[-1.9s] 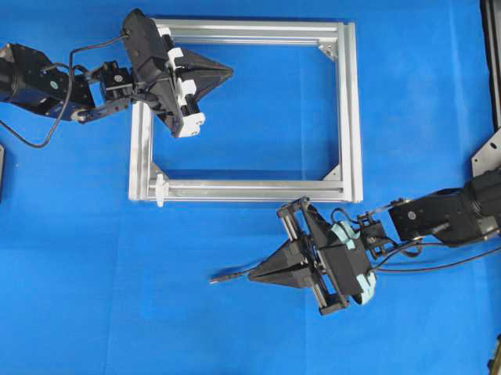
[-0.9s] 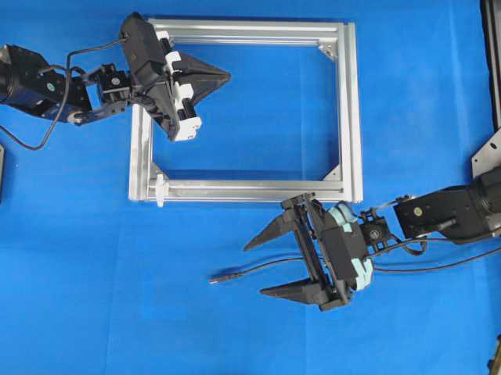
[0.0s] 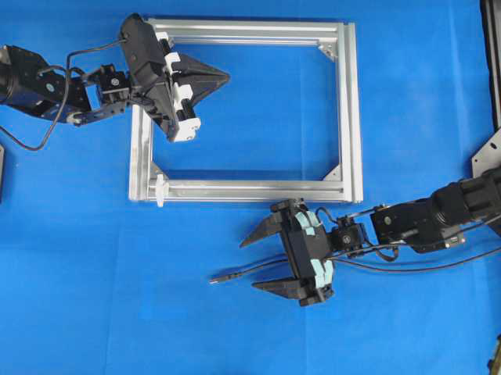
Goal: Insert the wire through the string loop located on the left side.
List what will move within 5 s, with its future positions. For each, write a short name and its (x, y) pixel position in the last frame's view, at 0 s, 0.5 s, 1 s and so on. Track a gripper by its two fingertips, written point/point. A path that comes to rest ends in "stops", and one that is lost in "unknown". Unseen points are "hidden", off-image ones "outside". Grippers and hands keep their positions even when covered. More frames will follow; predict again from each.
black wire with plug: (355, 266) (355, 266) (355, 264) (354, 260) (354, 260) (355, 259) (355, 259) (354, 243) (354, 216) (352, 205) (340, 209)
robot's right gripper: (253, 292)/(243, 246) (250, 277)/(246, 260) (249, 271)/(249, 271) (251, 270)/(251, 269) (254, 268)/(254, 267) (254, 268)/(254, 267) (254, 268)/(254, 267) (252, 248)/(252, 248) (251, 186)/(251, 185) (250, 180)/(250, 179) (219, 180)/(219, 180)

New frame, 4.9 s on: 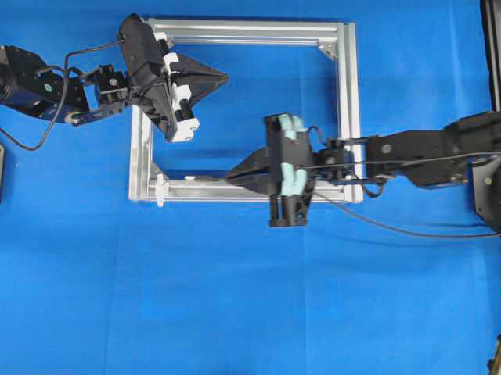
black wire with plug: (341, 208) (335, 214) (332, 218) (332, 219) (329, 219) (323, 220) (316, 221) stops
robot's left gripper: (226, 76)/(227, 79) (226, 76)/(228, 79) (226, 76)/(228, 79) (226, 76)/(228, 79) (226, 76)/(227, 79) (226, 76)/(227, 79) (226, 76)/(227, 79) (226, 76)/(227, 79) (209, 78)/(210, 81) (132, 91)/(133, 94) (119, 122)/(119, 126)
robot's right gripper: (225, 180)/(226, 179) (206, 181)/(206, 181) (206, 184)/(206, 184) (206, 184)/(206, 183) (206, 184)/(206, 183) (193, 187)/(193, 186) (172, 188)/(172, 187) (164, 188)/(164, 187) stops

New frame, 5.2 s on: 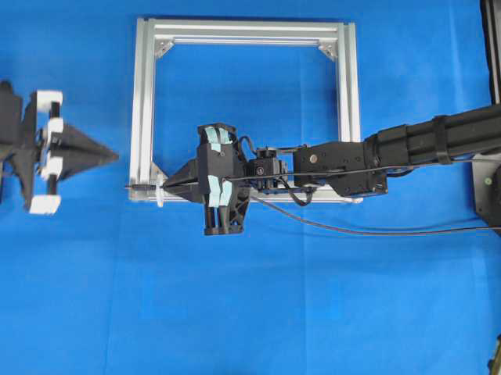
black wire with plug: (312, 222) (312, 222) (312, 222) (312, 222) (312, 222) (312, 222) (312, 224) (312, 224) (309, 224) (291, 229) (284, 232)
robot's left gripper: (115, 154)/(115, 158) (108, 182)/(107, 187) (111, 159)/(103, 212) (141, 169)/(134, 220) (150, 169)/(144, 219) (150, 169)/(144, 218) (147, 188)/(147, 196) (147, 188)/(146, 196) (138, 188)/(137, 196) (99, 193)/(97, 201) (88, 191)/(86, 199)
robot's right gripper: (164, 187)/(164, 187) (164, 188)/(164, 187) (164, 188)/(164, 187) (164, 188)/(164, 187) (164, 188)/(164, 187) (164, 188)/(164, 187) (164, 191)/(164, 190) (164, 195)/(164, 184) (165, 214)/(167, 164) stops

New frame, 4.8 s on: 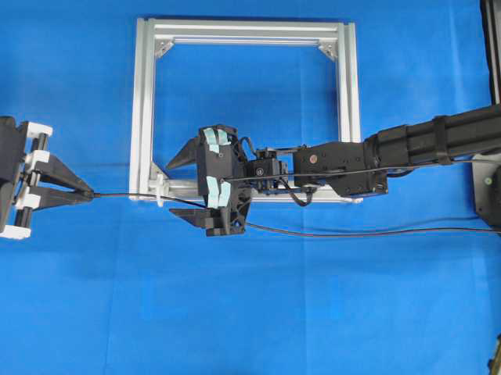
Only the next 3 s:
black wire with plug: (284, 232) (284, 233) (291, 227) (296, 224) stops
robot's left gripper: (90, 191)/(88, 199) (88, 191)/(86, 200) (92, 171)/(84, 214) (92, 169)/(85, 207) (90, 151)/(83, 193) (90, 147)/(85, 188) (90, 147)/(84, 188)
robot's right gripper: (166, 215)/(168, 165) (166, 214)/(168, 164) (166, 214)/(168, 165) (164, 211)/(166, 160) (158, 203)/(161, 146) (159, 201)/(161, 144) (173, 201)/(175, 144)

